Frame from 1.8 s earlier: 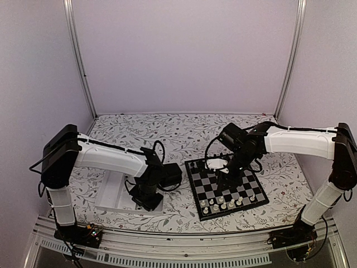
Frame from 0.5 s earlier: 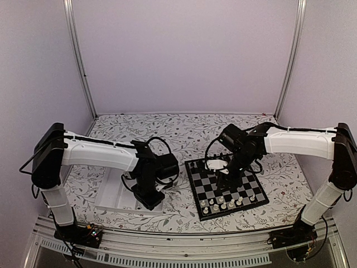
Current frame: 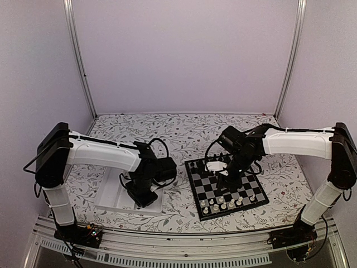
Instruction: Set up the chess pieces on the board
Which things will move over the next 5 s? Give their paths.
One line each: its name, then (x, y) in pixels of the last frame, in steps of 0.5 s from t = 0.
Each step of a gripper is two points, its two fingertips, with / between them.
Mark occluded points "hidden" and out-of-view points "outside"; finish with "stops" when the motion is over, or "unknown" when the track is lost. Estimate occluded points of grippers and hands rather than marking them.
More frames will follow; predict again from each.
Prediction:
white pawn: (138, 208) (136, 207) hidden hidden hidden hidden hidden (138, 198) (138, 198) (138, 198) hidden
robot's left gripper: (137, 203)/(140, 206) (134, 199)/(138, 204) (137, 199)/(142, 204) (139, 197)/(143, 203) (141, 194)/(146, 199) (143, 195)/(147, 198) (142, 196)/(144, 198) (139, 189)/(143, 192) (139, 186)/(146, 186) (138, 189)/(146, 186) (138, 195)/(145, 192)
robot's right gripper: (218, 193)/(218, 187) (218, 193)/(218, 187) (218, 194)/(218, 188) (218, 194)/(218, 188) (218, 194)/(218, 189) (218, 194)/(218, 189) (218, 194)/(219, 188) (215, 179)/(215, 173) (214, 179)/(214, 173) (214, 184)/(214, 178) (214, 186)/(213, 180)

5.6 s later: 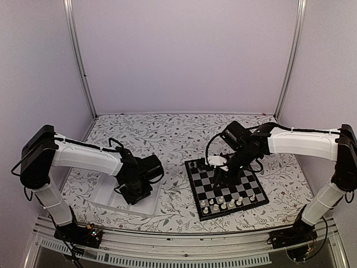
white pawn: hidden hidden hidden hidden hidden hidden hidden hidden hidden (197, 170) (214, 177)
robot's left gripper: (136, 201)/(143, 197) (137, 198)/(143, 193) (140, 194)/(145, 192) (144, 191)/(147, 190) (144, 189)/(146, 190) (158, 173)/(160, 174) (179, 172)/(181, 174) (190, 170)/(192, 172) (190, 170)/(192, 172) (171, 150)/(188, 168) (158, 138)/(180, 149)
robot's right gripper: (214, 189)/(214, 183) (214, 190)/(214, 184) (214, 190)/(213, 184) (214, 191)/(214, 185) (213, 180)/(213, 174) (199, 158)/(200, 155) (192, 162)/(191, 163) (191, 165)/(190, 167) (192, 168)/(191, 169) (198, 167)/(198, 167) (228, 180)/(228, 179)

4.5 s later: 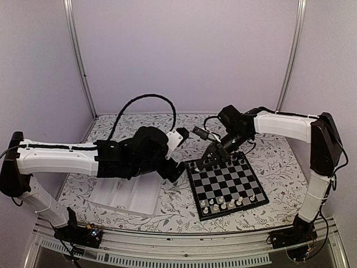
white pawn: (197, 170) (215, 178) (230, 188) (230, 196) (230, 198) hidden hidden hidden (228, 198) stops
robot's left gripper: (168, 147)/(187, 165) (158, 139)/(180, 150) (156, 144)/(177, 154) (155, 149)/(176, 159) (155, 150)/(176, 160) (154, 151)/(176, 161) (154, 151)/(175, 161) (154, 152)/(176, 162) (154, 153)/(175, 162) (152, 154)/(173, 164) (147, 155)/(168, 166)
robot's right gripper: (199, 167)/(199, 167) (229, 180)/(230, 180) (232, 190)/(232, 188) (231, 196)/(231, 194) (230, 199)/(230, 196) (229, 197)/(229, 194) (228, 196)/(228, 194) (227, 197)/(227, 194) (226, 197)/(226, 193) (232, 187)/(232, 181) (250, 205)/(250, 205)

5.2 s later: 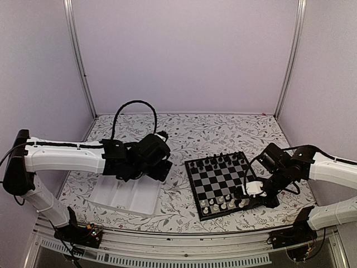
robot's left gripper: (146, 156)/(167, 166) (146, 155)/(167, 166) (147, 157)/(168, 168) (148, 157)/(168, 168) (148, 158)/(169, 169) (137, 163)/(152, 169) (114, 178)/(122, 180) (121, 173)/(127, 174) (123, 174)/(130, 175) (121, 174)/(129, 175) (125, 175)/(130, 176)
robot's right gripper: (249, 207)/(249, 207) (244, 203)/(244, 203) (243, 203)/(243, 203) (246, 204)/(246, 204) (243, 202)/(243, 202) (250, 202)/(249, 195) (255, 160)/(260, 144) (247, 160)/(250, 149) (247, 163)/(249, 152) (246, 165)/(248, 156) (245, 167)/(247, 158)

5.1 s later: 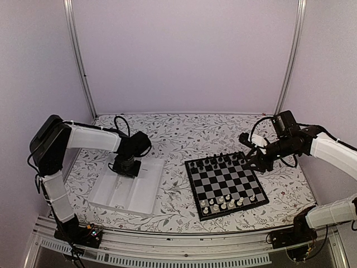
white rook: hidden hidden hidden hidden hidden hidden hidden (237, 167) (262, 191) (263, 196) (262, 196)
robot's left gripper: (126, 175)/(130, 176) (126, 175)/(130, 176) (172, 170)/(174, 172) (198, 162)/(200, 164) (202, 160)/(205, 162) (202, 160)/(205, 162) (198, 157)/(207, 164) (180, 152)/(191, 160) (172, 151)/(183, 158) (170, 151)/(181, 158) (169, 152)/(180, 159)
robot's right gripper: (244, 167)/(247, 158) (242, 160)/(244, 152) (221, 148)/(221, 143) (208, 157)/(207, 156) (206, 158)/(206, 157) (206, 158)/(205, 157) (207, 159)/(206, 158) (240, 164)/(241, 163) (264, 190)/(264, 189) (264, 195)/(264, 193) (261, 196)/(262, 192)

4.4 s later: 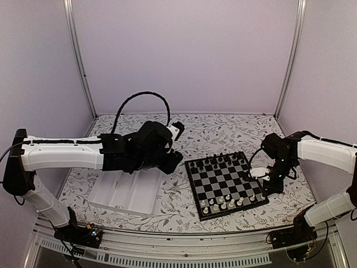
white chess piece: (119, 184) (119, 184) (119, 184) (119, 184) (120, 184) (128, 189) (128, 191) (127, 193) hidden hidden hidden
robot's left gripper: (170, 151)/(181, 158) (169, 152)/(180, 158) (145, 162)/(155, 166) (119, 166)/(128, 167) (120, 178)/(130, 180) (119, 183)/(128, 185) (118, 181)/(130, 182) (121, 193)/(130, 193) (124, 195)/(130, 195) (124, 194)/(128, 194) (124, 187)/(128, 188)
robot's right gripper: (264, 195)/(264, 193) (262, 195)/(262, 193) (258, 183)/(259, 175) (251, 180)/(252, 174) (250, 183)/(251, 177) (248, 184)/(250, 178) (247, 185)/(248, 179) (247, 186)/(248, 180) (246, 186)/(248, 180) (245, 187)/(246, 181) (229, 173)/(229, 168)

